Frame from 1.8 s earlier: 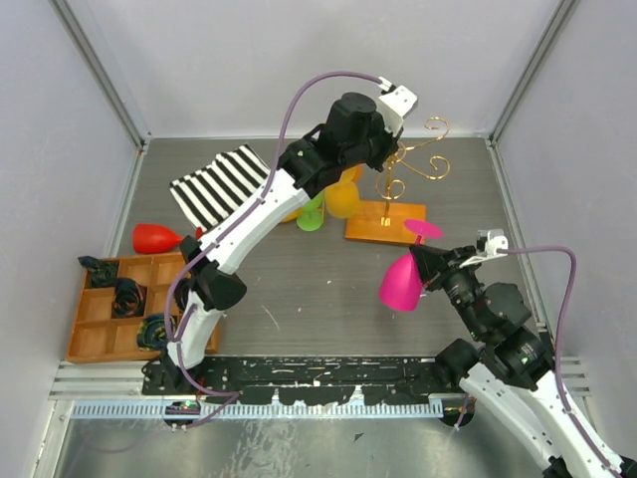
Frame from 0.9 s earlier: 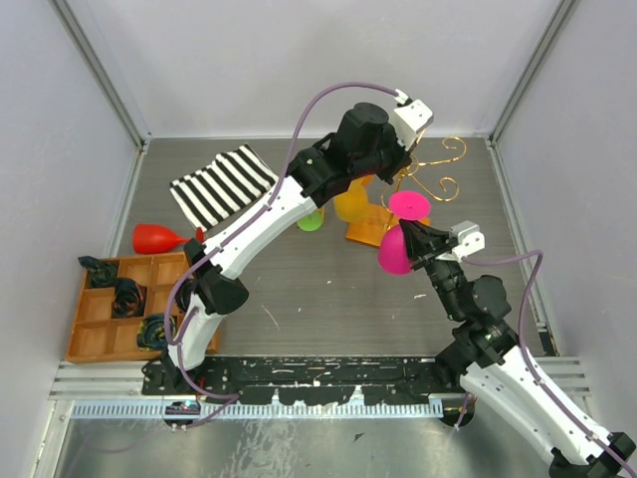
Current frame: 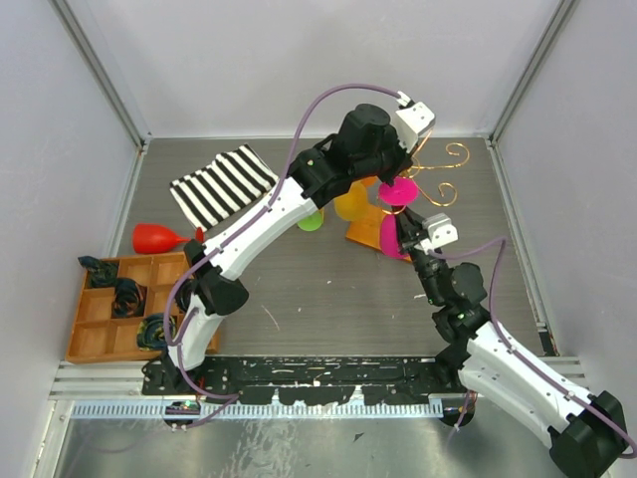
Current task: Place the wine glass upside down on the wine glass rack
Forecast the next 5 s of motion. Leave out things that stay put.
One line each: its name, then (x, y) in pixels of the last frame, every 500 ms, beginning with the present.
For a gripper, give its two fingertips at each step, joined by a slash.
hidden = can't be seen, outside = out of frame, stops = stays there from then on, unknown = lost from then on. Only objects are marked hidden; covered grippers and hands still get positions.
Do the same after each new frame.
pink wine glass: (397, 220) (389, 226) (389, 229) (393, 227) (395, 223) (398, 218) (404, 213) (409, 209) (405, 213) stops
robot's left gripper: (409, 160)/(409, 160) (408, 160)/(408, 160) (408, 160)/(408, 160) (408, 160)/(408, 160) (408, 160)/(408, 160) (409, 159)/(409, 159) (414, 152)/(414, 152) (413, 147)/(413, 147) (408, 152)/(408, 153) (406, 147)/(411, 151) (394, 129)/(403, 136)
robot's right gripper: (396, 204)/(398, 203) (383, 212)/(385, 211) (389, 218)/(391, 216) (397, 213)/(400, 212) (394, 204)/(397, 203) (394, 217)/(411, 211) (404, 237)/(425, 229) (421, 248)/(442, 243) (425, 247)/(446, 243) stops

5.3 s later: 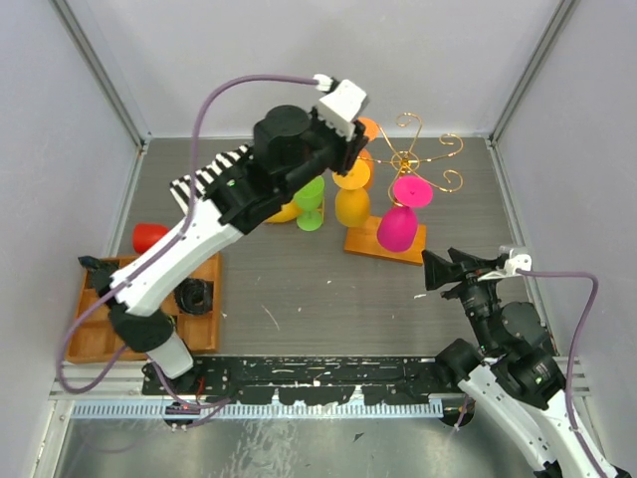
robot's left gripper: (356, 129)/(367, 137) (263, 162)/(280, 168) (246, 173)/(264, 174) (242, 199)/(258, 192) (255, 198)/(266, 191) (263, 198)/(267, 196) (266, 197)/(267, 196) (261, 187)/(268, 183) (279, 174)/(295, 171) (292, 180)/(302, 181) (287, 185)/(294, 187)

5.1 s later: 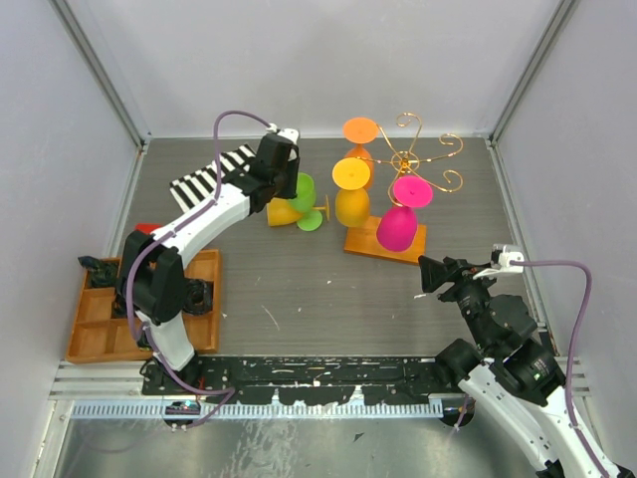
green wine glass: (303, 200) (307, 200) (310, 200) (311, 202) (311, 203) (311, 205) (311, 208) (310, 220) (300, 235) (292, 251) (307, 273)
robot's left gripper: (287, 185)/(294, 187) (291, 180)/(300, 182) (285, 178)/(296, 180) (290, 182)/(298, 184) (294, 184)/(295, 185) (295, 188)/(295, 188) (295, 191)/(295, 191) (294, 201)/(294, 201) (285, 219)/(285, 219) (268, 232)/(268, 232) (284, 257)/(284, 257)
robot's right gripper: (421, 256)/(445, 258) (421, 256)/(445, 258) (421, 256)/(445, 258) (421, 257)/(444, 258) (420, 257)/(444, 258) (420, 257)/(444, 258) (420, 257)/(444, 258) (420, 257)/(444, 258) (421, 257)/(444, 258) (428, 257)/(453, 258) (390, 271)/(412, 270)

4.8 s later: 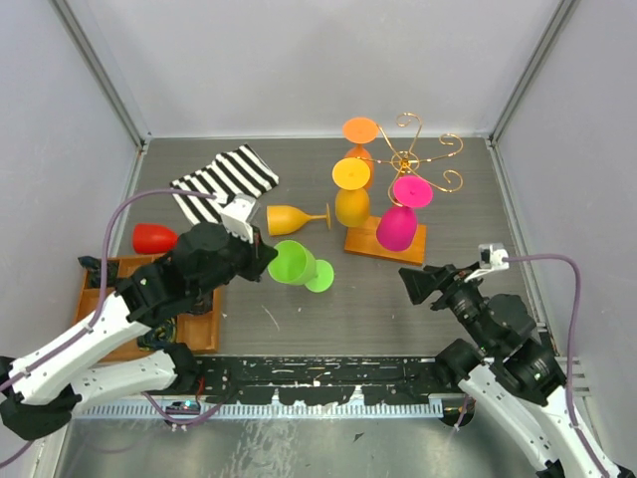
green wine glass: (299, 265) (323, 277) (337, 278) (341, 275) (343, 273) (355, 270) (360, 298) (363, 333) (362, 360) (355, 363) (354, 364)
robot's left gripper: (275, 250)/(275, 250) (302, 263)/(302, 263) (314, 262)/(314, 262) (317, 261)/(317, 261) (309, 256)/(326, 268) (279, 243)/(297, 259) (263, 234)/(291, 266) (299, 243)/(319, 285) (329, 278)/(330, 306) (350, 300)/(348, 316) (356, 311)/(356, 312)
robot's right gripper: (402, 269)/(425, 267) (372, 282)/(388, 283) (364, 282)/(375, 283) (368, 279)/(369, 279) (376, 272)/(376, 272) (396, 263)/(397, 263) (399, 272)/(399, 272) (394, 286)/(394, 285) (377, 308)/(377, 308) (364, 309)/(364, 308) (362, 310)/(362, 310)

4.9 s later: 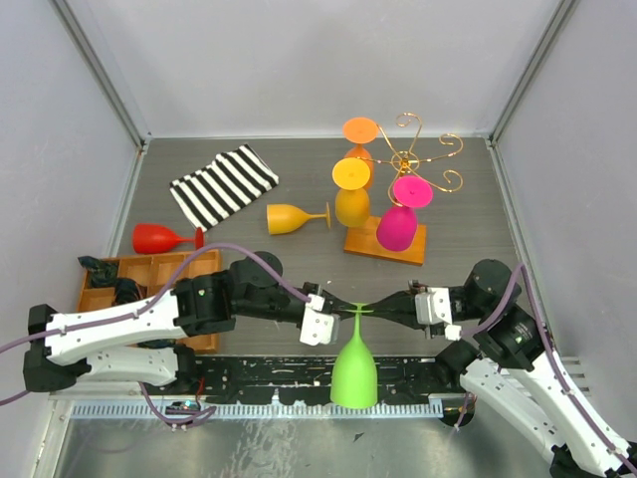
green wine glass: (354, 365) (352, 355) (344, 335) (341, 326) (345, 320) (352, 309) (355, 302) stops
robot's left gripper: (357, 310)/(356, 313) (352, 304)/(352, 304) (338, 287)/(338, 287) (336, 283)/(336, 283) (338, 281)/(338, 281) (348, 271)/(348, 271) (347, 262)/(347, 262) stops
robot's right gripper: (362, 310)/(361, 309) (367, 319)/(366, 300) (386, 279)/(402, 261) (383, 280)/(413, 280) (403, 274)/(436, 276) (382, 267)/(405, 259) (360, 276)/(371, 268) (357, 274)/(363, 267) (347, 279)/(351, 274) (341, 280)/(344, 277) (340, 281)/(344, 276)

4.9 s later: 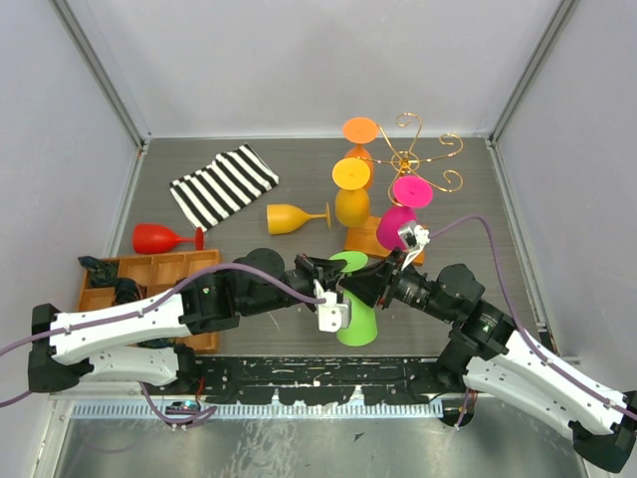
green wine glass: (354, 303) (353, 303) (355, 304) (366, 306) (382, 308) (398, 303) (416, 296) (422, 301) stops
robot's left gripper: (345, 262)/(345, 262) (344, 261)/(344, 261) (341, 257)/(341, 264) (330, 239)/(338, 277) (299, 273)/(321, 305) (290, 268)/(321, 292) (312, 186)/(351, 212) (366, 149)/(402, 176) (391, 142)/(416, 159) (401, 151)/(414, 159) (404, 154)/(411, 158)
robot's right gripper: (340, 281)/(344, 276) (340, 280)/(344, 277) (344, 279)/(346, 278) (364, 278)/(366, 277) (377, 279)/(380, 278) (390, 280)/(393, 279) (418, 266)/(421, 265) (424, 270)/(427, 270) stops

